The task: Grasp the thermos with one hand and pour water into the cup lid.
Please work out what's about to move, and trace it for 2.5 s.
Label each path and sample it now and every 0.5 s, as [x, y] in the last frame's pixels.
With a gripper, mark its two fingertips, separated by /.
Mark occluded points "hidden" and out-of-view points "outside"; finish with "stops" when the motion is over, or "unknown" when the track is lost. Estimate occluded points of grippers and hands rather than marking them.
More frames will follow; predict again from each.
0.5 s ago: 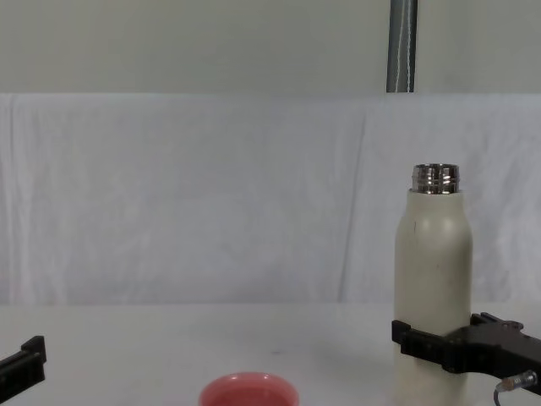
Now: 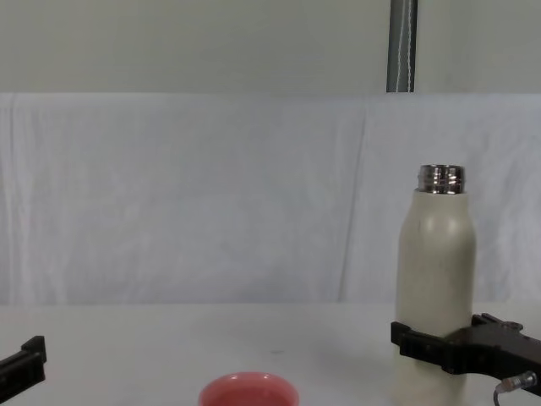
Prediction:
robot's right gripper: [391, 323]/[446, 314] [391, 321]/[446, 312] [406, 317]/[463, 308] [423, 326]/[487, 316] [427, 331]/[496, 318] [425, 330]/[493, 317]

